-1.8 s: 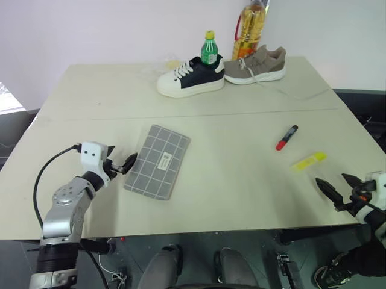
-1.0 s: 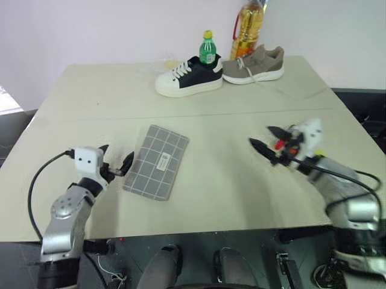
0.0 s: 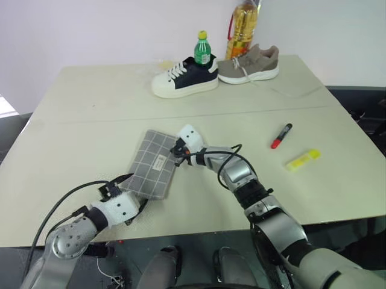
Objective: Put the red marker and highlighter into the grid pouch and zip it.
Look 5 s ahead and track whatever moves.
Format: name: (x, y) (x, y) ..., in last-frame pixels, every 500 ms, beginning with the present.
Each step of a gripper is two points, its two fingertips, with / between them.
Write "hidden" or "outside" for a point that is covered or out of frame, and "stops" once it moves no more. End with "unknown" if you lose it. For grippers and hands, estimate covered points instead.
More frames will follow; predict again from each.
gray grid pouch: (151, 164) (149, 164) (156, 154) (174, 142) (179, 138) (182, 143) (184, 148) (194, 138) (203, 130) stops
left gripper: (134, 173)/(148, 198) (145, 174)/(148, 185) (152, 165)/(153, 170) (164, 150)/(167, 153) (171, 147)/(174, 149) (173, 153)/(176, 154) (175, 159)/(177, 160) (183, 150)/(185, 151) (189, 144)/(191, 145) stops
right gripper: (171, 151)/(174, 148) (169, 151)/(172, 148) (172, 138)/(174, 136) (195, 124)/(207, 115) (215, 121)/(231, 111) (215, 125)/(224, 119) (215, 129)/(217, 126) (201, 143)/(204, 140) (192, 154)/(195, 149) (243, 139)/(254, 135) (275, 135)/(288, 131)

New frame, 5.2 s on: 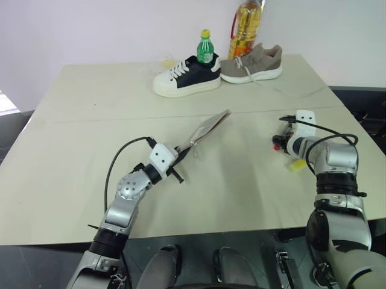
gray grid pouch: (203, 132) (197, 129) (195, 134) (200, 149) (207, 149) (224, 145) (228, 144) (220, 142) (209, 141) stops
red-capped marker: (284, 137) (255, 99) (235, 119) (223, 146) hidden hidden hidden hidden hidden hidden hidden
yellow highlighter: (306, 160) (304, 160) (306, 160) (306, 160) (306, 161) (305, 160) (302, 158) (282, 146) (255, 133) (243, 131) (242, 136)
left gripper: (189, 146)/(191, 147) (185, 138)/(187, 139) (183, 143)/(186, 144) (182, 162)/(184, 164) (188, 160)/(190, 162) (205, 157)/(207, 159) (209, 156)/(211, 158) (202, 153)/(204, 155) (194, 149)/(196, 151) (191, 148)/(192, 149) (191, 148)/(192, 150)
right gripper: (276, 140)/(285, 134) (259, 109)/(264, 104) (243, 126)/(247, 119) (227, 150)/(228, 142) (231, 150)/(235, 133) (285, 149)/(301, 146) (295, 155)/(305, 153) (278, 148)/(285, 143) (255, 139)/(261, 130) (246, 138)/(251, 128) (247, 143)/(250, 132)

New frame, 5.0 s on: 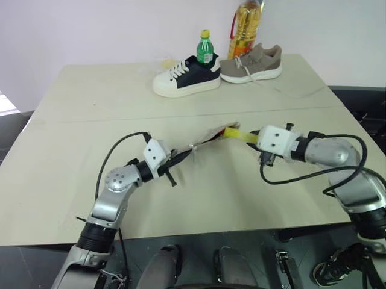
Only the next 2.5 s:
gray grid pouch: (207, 140) (212, 148) (209, 134) (214, 121) (206, 130) (198, 138)
yellow highlighter: (242, 136) (223, 151) hidden hidden hidden hidden
left gripper: (191, 148)/(192, 150) (195, 159)/(197, 161) (197, 138)/(200, 140) (201, 128)/(204, 130) (194, 135)/(196, 136) (185, 140)/(187, 141)
right gripper: (247, 143)/(250, 132) (224, 157)/(226, 143) (227, 119)/(241, 88) (206, 139)/(217, 128) (226, 122)/(228, 119) (251, 112)/(253, 109)

